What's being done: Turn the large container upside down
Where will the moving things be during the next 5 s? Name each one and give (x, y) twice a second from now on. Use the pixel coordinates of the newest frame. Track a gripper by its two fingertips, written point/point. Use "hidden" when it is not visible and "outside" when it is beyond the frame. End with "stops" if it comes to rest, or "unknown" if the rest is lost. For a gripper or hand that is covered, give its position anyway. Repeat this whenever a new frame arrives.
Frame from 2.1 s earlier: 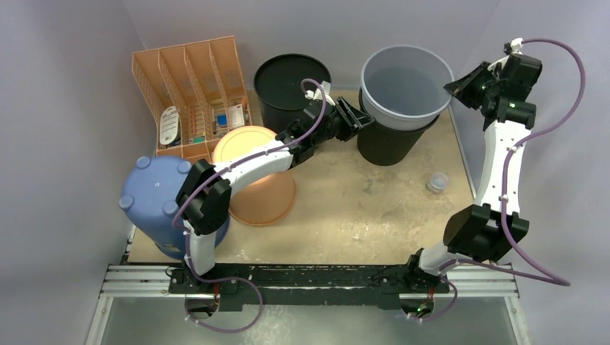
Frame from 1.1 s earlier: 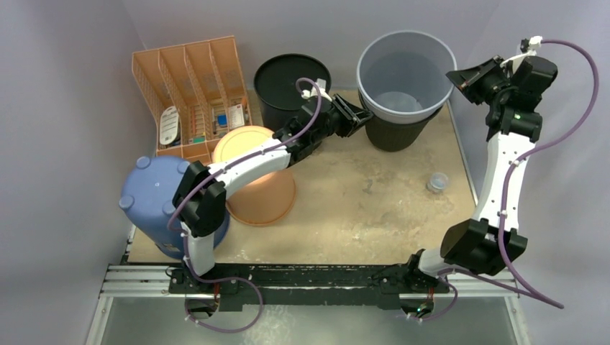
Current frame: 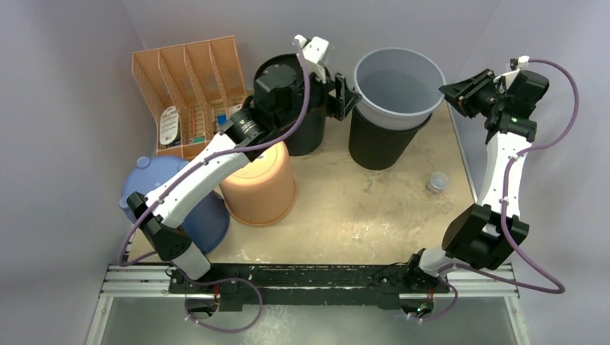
grey plastic bin: (395, 100) (393, 100) (393, 100) (391, 100) (380, 97) (365, 95) (356, 97) (352, 110) (360, 118) stops
black ribbed bin: (386, 119) (384, 119) (384, 119) (383, 119) (373, 116) (362, 112) (355, 115) (355, 132) (359, 140) stops
robot's left gripper: (338, 84)/(360, 96) (357, 90)/(377, 106) (381, 88)/(399, 105) (389, 100)/(400, 113) (388, 106)/(395, 116) (394, 114)/(395, 116) (389, 114)/(390, 116) (385, 112)/(387, 114) (396, 129)/(397, 131) (394, 128)/(400, 139) (387, 127)/(395, 139)
robot's right gripper: (442, 88)/(446, 95) (453, 78)/(464, 94) (444, 113)/(449, 129) (434, 112)/(439, 127) (418, 112)/(421, 122) (415, 115)/(418, 125) (409, 117)/(412, 125) (408, 119)/(410, 125) (400, 132)/(401, 138) (397, 137)/(397, 142) (396, 140)/(396, 146)

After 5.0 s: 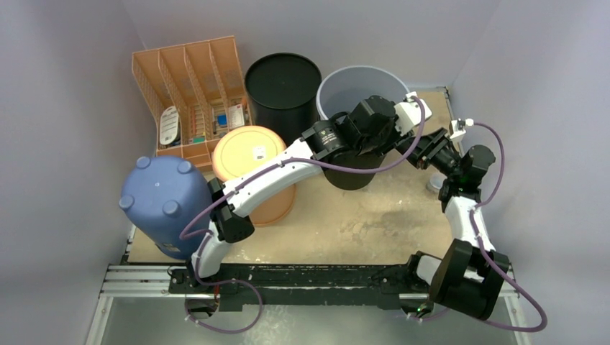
grey plastic bin: (361, 119) (351, 116) (349, 117) (353, 117) (355, 115) (356, 111) (355, 110) (353, 109) (352, 107) (364, 116) (373, 124)
black ribbed bin: (356, 139) (348, 136) (347, 136) (353, 137) (355, 135) (355, 131) (354, 130) (354, 130) (360, 128) (374, 141) (380, 154)
robot's left gripper: (387, 127)/(395, 139) (388, 130)/(390, 132) (389, 133)/(391, 135) (394, 132)/(396, 135) (398, 130)/(400, 133) (398, 128)/(400, 131) (399, 127)/(401, 129) (398, 124)/(400, 126) (396, 113)/(399, 115) (392, 121)/(394, 123) (396, 110)/(399, 114)
robot's right gripper: (396, 140)/(396, 146) (397, 137)/(396, 142) (396, 140)/(392, 145) (394, 138)/(391, 142) (395, 133)/(394, 136) (393, 130)/(393, 132) (392, 130)/(392, 132) (391, 128)/(391, 130) (398, 116)/(399, 118) (410, 107)/(411, 109) (422, 113)/(426, 116)

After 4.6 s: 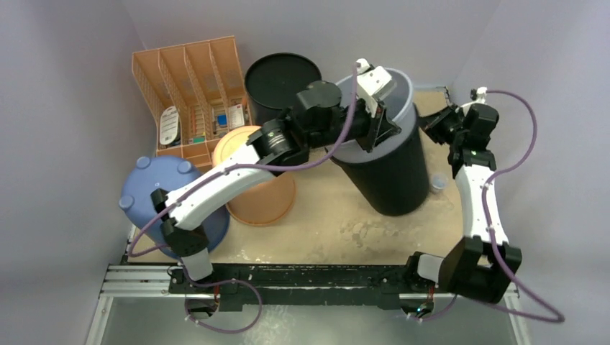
grey plastic bin: (375, 129) (372, 122) (358, 126) (347, 128) (344, 124) (341, 122) (341, 121) (339, 121) (339, 120) (340, 129) (355, 136)
black ribbed bin: (383, 157) (378, 153) (362, 154) (349, 153) (344, 147) (338, 144) (338, 143) (336, 142) (336, 142) (340, 153) (356, 162)
robot's left gripper: (398, 124)/(401, 127) (394, 110)/(396, 114) (379, 131)/(382, 134) (388, 122)/(390, 125) (386, 127)/(388, 131) (389, 129)/(392, 132) (389, 123)/(391, 125) (386, 129)/(388, 132) (385, 128)/(387, 131) (378, 128)/(380, 130) (383, 130)/(385, 133)
robot's right gripper: (415, 121)/(415, 121) (427, 100)/(437, 107) (437, 89)/(456, 97) (397, 109)/(412, 113) (385, 125)/(397, 129) (382, 126)/(393, 129) (381, 123)/(391, 126) (378, 126)/(387, 129) (378, 127)/(387, 130) (378, 128)/(386, 131) (392, 129)/(407, 138)

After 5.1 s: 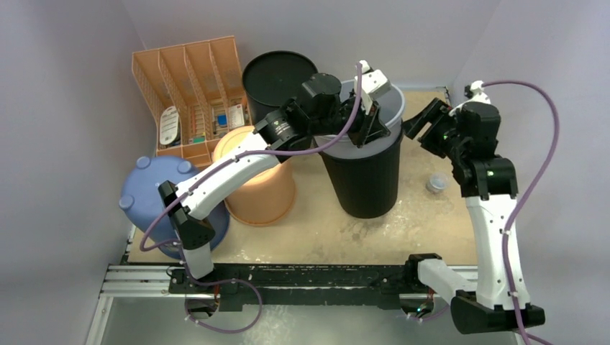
grey plastic bin: (360, 137) (378, 146) (387, 149) (387, 149) (391, 153) (404, 175) (415, 179) (412, 172) (405, 176) stops
black ribbed bin: (362, 163) (378, 171) (386, 175) (385, 174) (388, 177) (396, 189) (403, 192) (401, 189) stops
robot's left gripper: (390, 130)/(391, 133) (408, 149)/(409, 153) (404, 143)/(405, 147) (404, 139)/(404, 142) (408, 131)/(411, 147) (399, 114)/(406, 129) (323, 104)/(335, 107) (339, 148)/(348, 148) (337, 158)/(346, 158) (335, 162)/(344, 161) (323, 153)/(333, 151)
robot's right gripper: (403, 124)/(422, 135) (424, 99)/(448, 108) (428, 104)/(453, 115) (434, 108)/(460, 121) (435, 107)/(460, 120) (427, 104)/(454, 112) (417, 112)/(446, 116) (392, 137)/(417, 137) (385, 142)/(407, 140) (374, 150)/(394, 141) (351, 164)/(369, 153)

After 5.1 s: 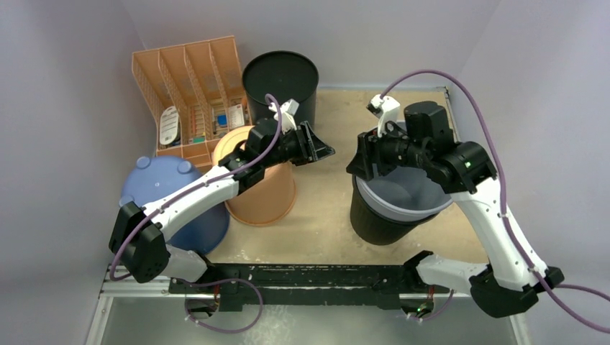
grey plastic bin: (405, 176) (387, 149) (401, 142) (400, 133) (393, 123) (393, 124) (394, 124) (397, 125) (402, 127) (396, 119) (388, 126)
black ribbed bin: (396, 192) (387, 168) (391, 161) (389, 153) (383, 144) (383, 144) (385, 144) (388, 145) (391, 148) (383, 140) (376, 146)
robot's left gripper: (323, 153)/(333, 150) (323, 152)/(333, 150) (319, 153)/(330, 151) (324, 141)/(333, 138) (327, 140)/(337, 134) (335, 139)/(343, 132) (347, 140)/(354, 134) (352, 137)/(355, 134) (357, 132)/(358, 131) (349, 141)/(349, 141) (336, 135)/(343, 128)
robot's right gripper: (349, 167)/(364, 158) (348, 161)/(348, 160) (363, 132)/(364, 131) (357, 108)/(358, 108) (344, 103)/(353, 102) (342, 107)/(364, 103) (347, 116)/(366, 112) (356, 120)/(357, 120) (361, 115)/(362, 115) (358, 98)/(359, 98) (351, 112)/(352, 112)

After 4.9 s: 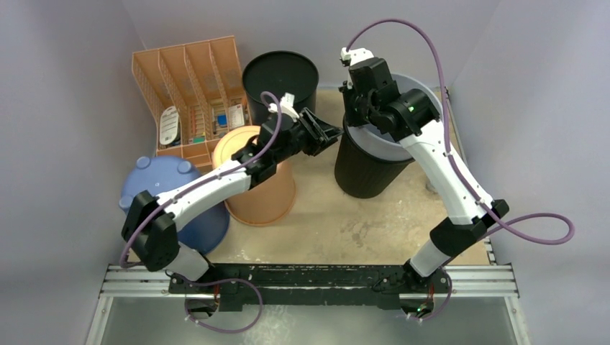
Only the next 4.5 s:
grey plastic bin: (388, 126) (388, 126) (390, 125) (395, 115) (399, 108) (398, 108) (396, 115) (388, 117) (389, 122) (391, 132)
black ribbed bin: (376, 146) (376, 146) (378, 145) (384, 137) (386, 131) (385, 129) (382, 135) (374, 137) (371, 138) (374, 148)
robot's left gripper: (336, 138)/(342, 131) (342, 139)/(349, 133) (348, 134)/(350, 133) (349, 130)/(350, 129) (350, 126)/(352, 125) (350, 126)/(351, 125) (349, 132)/(350, 131) (343, 136)/(344, 135) (323, 160)/(331, 154) (322, 156)/(332, 149)
robot's right gripper: (351, 112)/(352, 112) (351, 111)/(351, 111) (350, 111)/(351, 111) (347, 108)/(348, 107) (351, 101)/(352, 101) (353, 101)/(353, 100) (353, 108)/(354, 108) (347, 111)/(348, 111) (357, 121)/(358, 120) (358, 134)/(358, 134)

